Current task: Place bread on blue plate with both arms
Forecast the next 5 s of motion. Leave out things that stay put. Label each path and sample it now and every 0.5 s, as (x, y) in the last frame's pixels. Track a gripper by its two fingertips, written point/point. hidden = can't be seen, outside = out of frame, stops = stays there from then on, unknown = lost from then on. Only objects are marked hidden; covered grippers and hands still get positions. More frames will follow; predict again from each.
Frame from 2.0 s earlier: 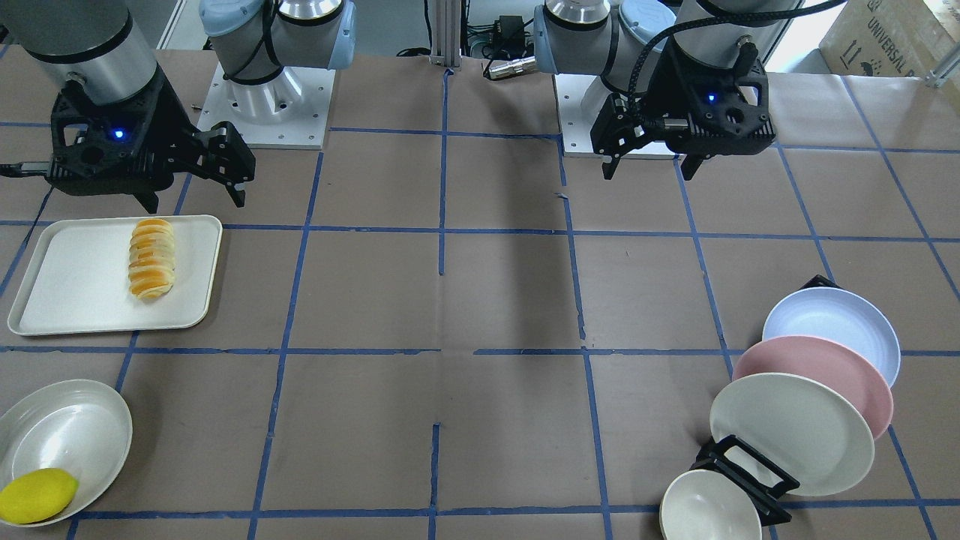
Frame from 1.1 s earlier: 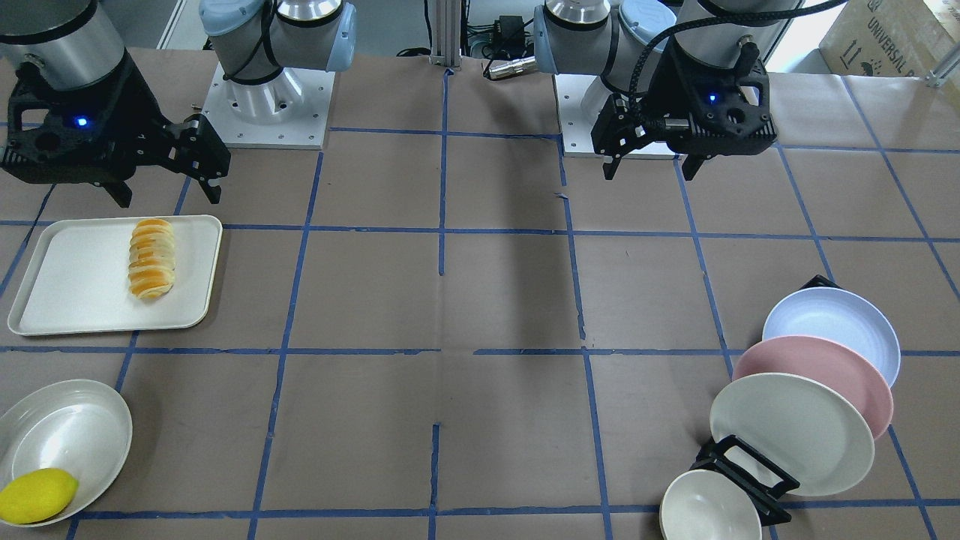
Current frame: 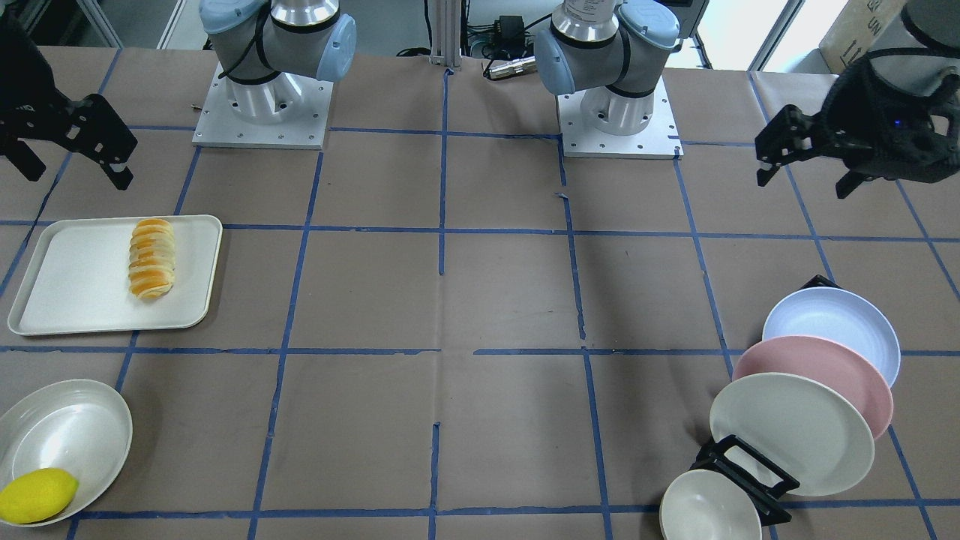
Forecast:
blue plate: (831, 341) (831, 341) (831, 341) (831, 341) (831, 341) (831, 341) (838, 323) (847, 302) (823, 254) (767, 195) (663, 183)
robot's left gripper: (834, 194)/(761, 183) (907, 235)/(844, 217) (940, 319)/(886, 297) (931, 372)/(886, 350) (904, 375)/(876, 361) (889, 373)/(870, 363) (882, 366)/(879, 364) (903, 335)/(900, 333) (914, 274)/(910, 272) (828, 208)/(824, 205) (729, 202)/(725, 200)
robot's right gripper: (125, 187)/(43, 178) (145, 213)/(69, 206) (193, 250)/(126, 250) (184, 262)/(123, 279) (177, 251)/(123, 277) (170, 250)/(118, 277) (167, 255)/(113, 273) (176, 254)/(123, 268) (175, 256)/(125, 268) (153, 259)/(137, 262) (138, 258)/(131, 259)

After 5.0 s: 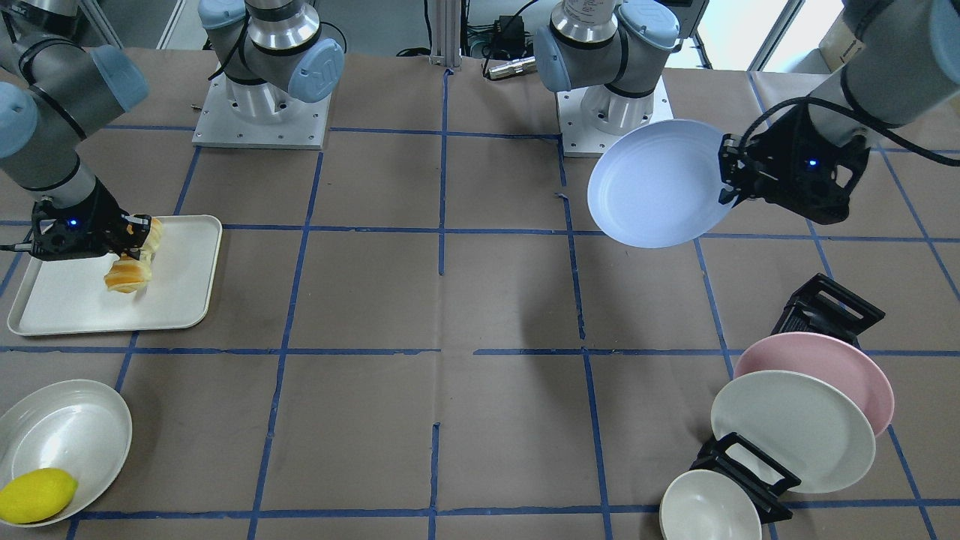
striped bread roll: (134, 256) (152, 248) (171, 239) (197, 235) (261, 267) (300, 285) (303, 285) (304, 285) (317, 290) (342, 301) (380, 320)
blue plate: (663, 183) (594, 210) (524, 237) (462, 262) (442, 280) (425, 297) (411, 312) (424, 323) stops
robot's left gripper: (729, 202)/(725, 200) (667, 216)/(663, 214) (584, 249)/(580, 247) (511, 283)/(508, 281) (489, 293)/(485, 292) (468, 317)/(464, 315) (460, 333)/(456, 331) (479, 342)/(474, 340) (505, 347)/(466, 331) (526, 344)/(474, 324) (596, 304)/(536, 290)
robot's right gripper: (138, 258)/(131, 259) (119, 238)/(113, 239) (126, 221)/(119, 221) (205, 234)/(198, 234) (281, 268)/(274, 269) (302, 278)/(295, 280) (305, 278)/(298, 280) (306, 278)/(299, 280) (306, 278)/(299, 280) (351, 298)/(344, 300) (414, 341)/(409, 342)

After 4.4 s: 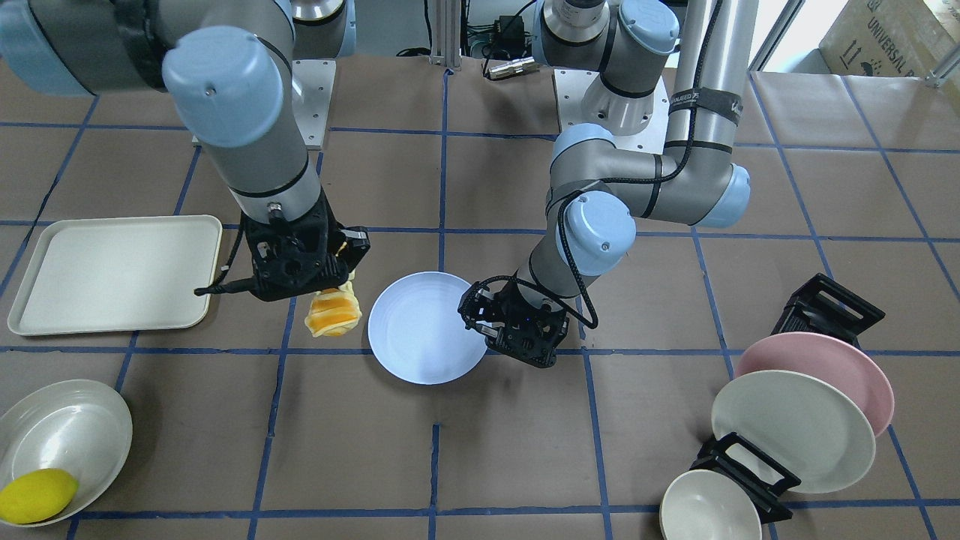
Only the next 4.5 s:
striped bread roll: (336, 299) (375, 317) (414, 335) (423, 340) (421, 339) stops
robot's left gripper: (522, 345)/(471, 325) (582, 314)/(524, 298) (661, 235)/(595, 227) (684, 192)/(613, 184) (682, 192)/(611, 184) (682, 193)/(611, 184) (678, 193)/(607, 183) stops
robot's right gripper: (339, 291)/(333, 293) (409, 339)/(404, 340) (426, 336)/(421, 337) (427, 328)/(420, 330) (446, 323)/(407, 334) (438, 327)/(380, 341) (384, 373)/(307, 380) (311, 312)/(227, 312) (281, 223)/(198, 228) (270, 152)/(189, 154)

